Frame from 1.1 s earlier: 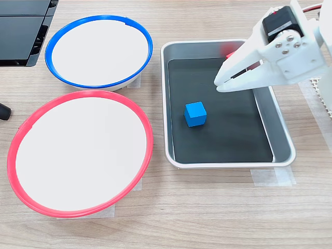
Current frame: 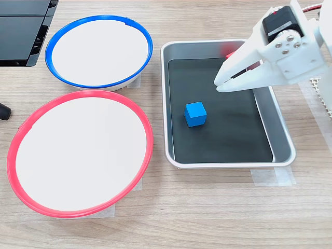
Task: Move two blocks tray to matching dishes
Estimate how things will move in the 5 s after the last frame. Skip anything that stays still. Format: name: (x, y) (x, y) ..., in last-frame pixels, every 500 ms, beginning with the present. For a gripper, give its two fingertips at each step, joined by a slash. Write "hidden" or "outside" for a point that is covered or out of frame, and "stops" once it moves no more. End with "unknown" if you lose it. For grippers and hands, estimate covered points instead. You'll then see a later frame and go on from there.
blue cube: (195, 114) (195, 114) (195, 114) (188, 105) (149, 67) (116, 56) (102, 55) stops
red cube: (236, 62) (236, 62) hidden hidden (236, 62) (236, 62) (236, 62) (236, 62) (234, 63) (184, 78) (103, 124)
white robot gripper: (215, 84)/(218, 90) (211, 81)/(214, 81) (203, 121)/(197, 92) (193, 123)/(186, 96) (149, 79)/(149, 58) (160, 52)/(158, 39) (237, 30)/(229, 23) (250, 65)/(231, 49) (241, 68)/(225, 53) (180, 85)/(181, 73) (83, 106)/(105, 99)

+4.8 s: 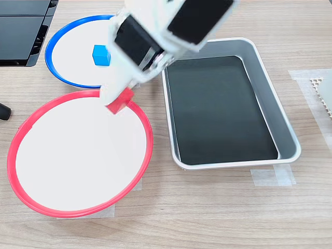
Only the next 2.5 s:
red cube: (119, 99) (80, 160) stops
white robot gripper: (104, 102)/(122, 95) (51, 112)/(78, 105) (177, 56)/(177, 64) (202, 76)/(203, 83) (216, 88)/(219, 94) (216, 88)/(219, 94)

